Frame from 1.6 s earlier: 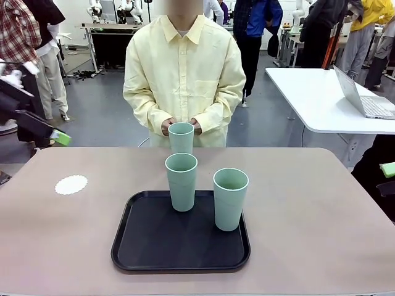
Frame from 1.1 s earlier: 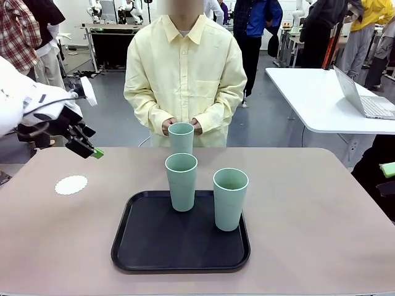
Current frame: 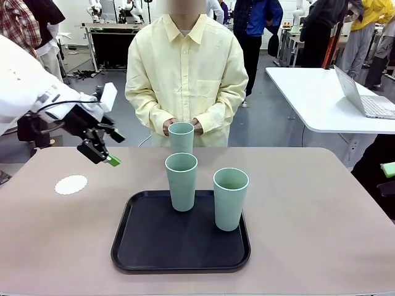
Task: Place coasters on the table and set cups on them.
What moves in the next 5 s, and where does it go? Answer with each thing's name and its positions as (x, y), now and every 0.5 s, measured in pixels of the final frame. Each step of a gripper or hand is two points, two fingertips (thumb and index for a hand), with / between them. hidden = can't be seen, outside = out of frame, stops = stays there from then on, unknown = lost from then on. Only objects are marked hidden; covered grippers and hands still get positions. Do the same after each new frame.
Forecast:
robot's left gripper: (117, 163)/(123, 141) (126, 172)/(138, 152) (136, 184)/(142, 164) (140, 187)/(144, 167) (140, 187)/(144, 167) (148, 194)/(151, 174) (160, 195)/(162, 175) (166, 195)/(168, 177) (172, 198)/(175, 179) (178, 199)/(181, 180) (183, 198)/(186, 180)

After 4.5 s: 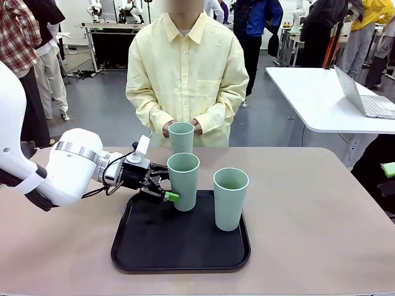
mint green cup: (184, 181) (185, 181) (187, 181) (186, 173) (180, 154) (175, 136) (150, 122) (95, 115) (40, 109) (31, 111) (29, 111)
robot's left gripper: (178, 199)/(181, 180) (183, 198)/(186, 180) (190, 199)/(193, 181) (192, 198)/(195, 183) (186, 183)/(190, 167) (178, 146)/(182, 130) (176, 147)/(180, 131) (107, 128)/(108, 116) (55, 123)/(54, 113) (44, 124)/(41, 115) (43, 125)/(41, 116)

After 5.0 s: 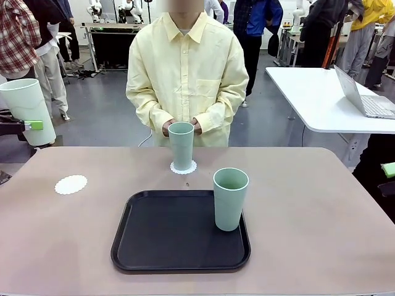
mint green cup: (29, 111) (44, 133) (53, 148) (57, 158) (59, 163) stops
robot's left gripper: (43, 125)/(41, 116) (58, 147)/(57, 138) (64, 161)/(65, 152) (67, 173)/(68, 161) (68, 177)/(69, 165) (69, 179)/(71, 167) (70, 177)/(71, 165) (70, 177)/(70, 164) (69, 178)/(70, 165) (68, 181)/(68, 166) (63, 184)/(63, 168)

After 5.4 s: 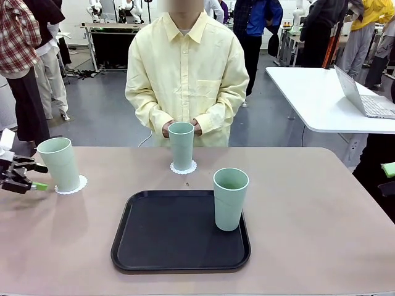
robot's left gripper: (47, 187)/(49, 170) (6, 168)/(5, 149) outside (6, 149)/outside (17, 155)/(4, 140) (17, 156)/(4, 140) (17, 156)/(4, 140) (15, 158)/outside outside outside outside

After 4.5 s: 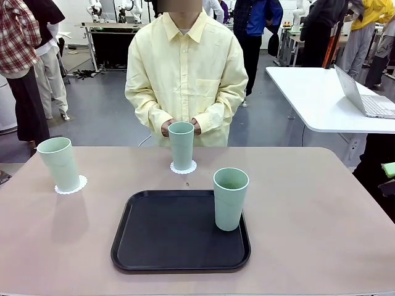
white scalloped coaster: hidden hidden hidden (272, 158) (293, 176) (301, 184) stops
hand on the left: (176, 125)/(177, 130) (176, 124)/(177, 130) (175, 124)/(175, 130) (175, 124)/(175, 130) (173, 124)/(172, 131) (171, 126)/(172, 132) (169, 128)/(173, 134) (170, 131)/(173, 136) (172, 133)/(175, 138) outside outside
hand on the right: (188, 125)/(186, 130) (190, 125)/(188, 130) (219, 134)/(221, 138) (275, 154)/(281, 154) (292, 169)/(300, 167) (254, 157)/(258, 158) (181, 128)/(177, 134) outside outside outside outside
robot's right gripper: (383, 191)/(386, 172) (383, 191)/(386, 172) (383, 191)/(386, 172) (383, 191)/(386, 172) (383, 191)/(386, 172) (383, 191)/(386, 172) (383, 191)/(386, 172) (368, 181)/(374, 176) (313, 163)/(321, 176) (291, 161)/(292, 177) (291, 157)/(293, 175)

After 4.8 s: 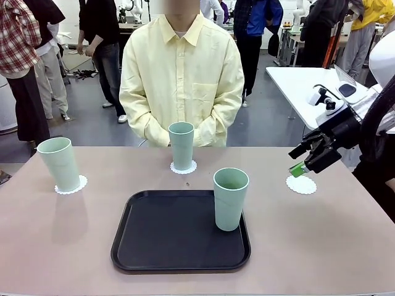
robot's right gripper: (291, 157)/(292, 173) (287, 160)/(292, 183) (272, 177)/(281, 200) (274, 182)/(282, 204) (270, 184)/(279, 207) (251, 193)/(256, 217) (245, 193)/(250, 217) (240, 192)/(245, 216) (234, 192)/(239, 215) (224, 192)/(229, 214) (219, 198)/(222, 210)

